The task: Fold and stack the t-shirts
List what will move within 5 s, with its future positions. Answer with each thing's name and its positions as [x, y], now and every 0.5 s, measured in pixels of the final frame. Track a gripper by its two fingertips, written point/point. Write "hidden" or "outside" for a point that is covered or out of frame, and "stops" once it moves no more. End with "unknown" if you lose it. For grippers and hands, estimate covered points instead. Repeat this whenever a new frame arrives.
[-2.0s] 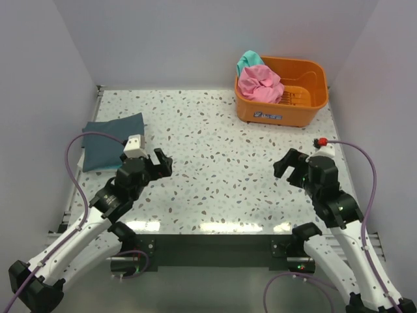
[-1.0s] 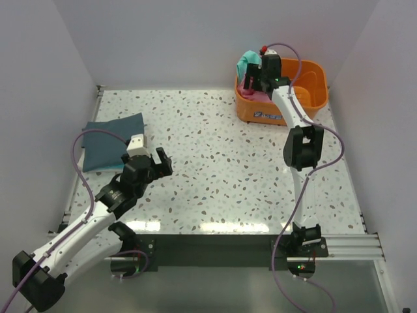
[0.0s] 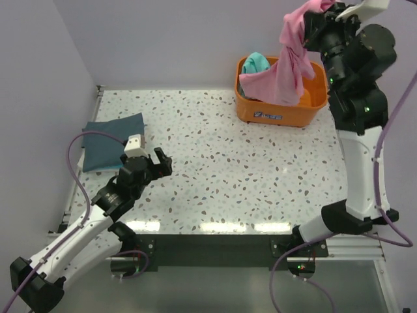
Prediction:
pink t-shirt: [287, 64] [195, 130] [241, 165] [251, 173] [251, 173] [252, 174] [239, 179] [232, 178] [234, 165] [237, 152] [226, 176]
robot's left gripper: [148, 163]/[170, 159] [145, 169]/[166, 163] [137, 174]/[158, 165] [173, 182]/[192, 179] [212, 192]/[226, 197] [211, 187]/[211, 187] [180, 198]/[180, 198] [171, 200]/[171, 200] [171, 178]/[172, 178] [119, 128]/[119, 128] [125, 107]/[125, 107]
robot's right gripper: [308, 12]/[308, 12] [199, 69]/[199, 69] [273, 168]/[298, 173] [279, 175]/[304, 181] [273, 173]/[297, 181] [263, 177]/[283, 182] [269, 184]/[285, 189] [273, 172]/[288, 176] [293, 151]/[293, 151] [384, 118]/[385, 118] [346, 128]/[346, 128]

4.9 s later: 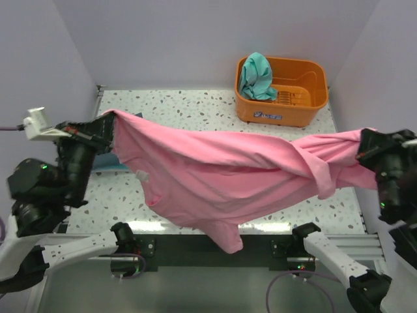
pink t-shirt: [228, 175] [212, 182] [213, 181] [211, 174] [204, 160] [203, 156] stops
robot's left gripper: [116, 111]/[116, 111] [148, 124]/[170, 119] [167, 168]/[188, 168] [169, 167]/[189, 164] [160, 138]/[180, 135] [164, 132]/[185, 130] [154, 201]/[175, 197] [163, 203]/[163, 203] [157, 197]/[157, 197] [149, 189]/[149, 189] [146, 188]/[146, 188]
robot's right gripper: [364, 126]/[364, 127] [295, 154]/[312, 161] [268, 175]/[289, 182] [253, 163]/[274, 169] [256, 153]/[276, 159] [273, 153]/[295, 162] [278, 187]/[295, 195] [285, 182]/[285, 182] [289, 175]/[295, 179] [284, 183]/[284, 183] [298, 175]/[298, 175]

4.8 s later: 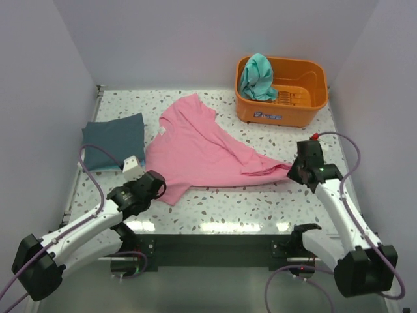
pink t-shirt: [200, 155] [206, 161] [207, 162] [207, 164] [207, 164] [207, 164] [207, 163] [207, 153] [214, 149] [227, 163] [220, 134]
robot's left gripper: [146, 189]/[146, 189] [145, 188]/[146, 188] [145, 188]/[145, 188] [146, 187]/[146, 187] [146, 187]/[146, 187] [148, 185]/[148, 185] [148, 186]/[148, 186] [144, 152]/[144, 152] [78, 103]/[78, 103] [86, 88]/[86, 88] [135, 40]/[135, 40]
robot's right gripper: [293, 175]/[293, 175] [289, 174]/[298, 177] [287, 179]/[306, 187] [284, 195]/[296, 204] [283, 198]/[295, 207] [285, 201]/[297, 211] [287, 206]/[290, 208] [305, 157]/[305, 157] [363, 127]/[363, 127] [359, 123]/[359, 123] [315, 83]/[315, 83]

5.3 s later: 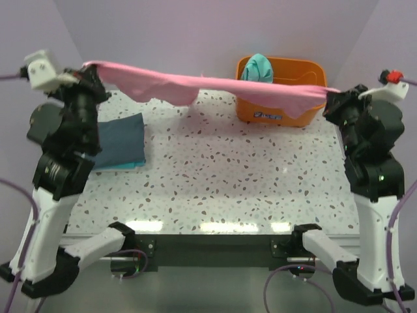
pink t-shirt: [212, 89] [215, 150] [211, 157] [211, 157] [212, 155] [216, 151] stops
robot's left gripper: [95, 64]/[95, 64] [129, 190]/[144, 179] [135, 182]/[154, 167] [149, 191]/[169, 181] [155, 184]/[174, 176] [165, 166]/[185, 160] [145, 177]/[166, 168] [141, 197]/[158, 187] [151, 188]/[151, 188] [151, 181]/[151, 181] [152, 178]/[152, 178]
robot's right gripper: [331, 92]/[331, 92] [285, 187]/[292, 191] [280, 178]/[300, 190] [259, 187]/[279, 195] [266, 173]/[284, 184] [274, 165]/[293, 176] [282, 155]/[301, 166] [286, 173]/[306, 187] [288, 180]/[307, 195] [289, 192]/[305, 209] [290, 197]/[303, 212]

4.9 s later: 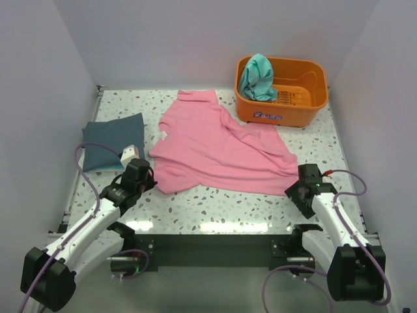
pink t-shirt: [218, 150] [218, 150] [218, 150] [218, 147] [218, 139] [203, 175] [206, 192] [214, 184] [214, 184] [214, 188] [213, 191]
robot's left gripper: [152, 178]/[152, 178] [151, 178]/[151, 178] [151, 178]/[151, 178] [150, 168]/[150, 168] [100, 109]/[100, 109] outside [135, 87]/[135, 87] [168, 107]/[168, 107] [163, 108]/[163, 108] [156, 137]/[156, 137] [148, 158]/[156, 156]
robot's right gripper: [290, 197]/[303, 212] [291, 190]/[303, 205] [294, 190]/[305, 203] [299, 188]/[299, 188] [343, 136]/[343, 136] [401, 155]/[401, 155] [326, 145]/[327, 145] [303, 146]/[303, 147] [306, 140]/[306, 140] [308, 156]/[308, 156] [299, 173]/[310, 178]

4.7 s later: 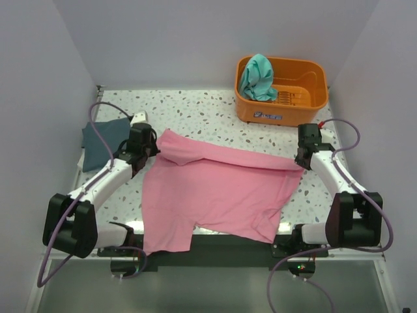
pink t-shirt: [214, 190] [212, 192] [212, 193] [212, 193] [212, 193] [214, 188] [218, 179] stops
robot's left gripper: [153, 146]/[153, 146] [141, 161]/[162, 155] [163, 151]/[183, 148] [169, 152]/[187, 148] [168, 152]/[187, 148] [166, 149]/[185, 145] [167, 143]/[186, 138] [165, 155]/[187, 151] [164, 215]/[185, 214] [160, 238]/[182, 242] [160, 244]/[179, 248]
robot's right gripper: [307, 165]/[307, 165] [296, 171]/[316, 183] [280, 182]/[303, 191] [280, 188]/[301, 197] [271, 166]/[293, 174] [271, 160]/[291, 166] [272, 146]/[292, 148] [260, 169]/[283, 171] [261, 195]/[275, 197] [260, 199]/[269, 200] [278, 199]/[278, 199]

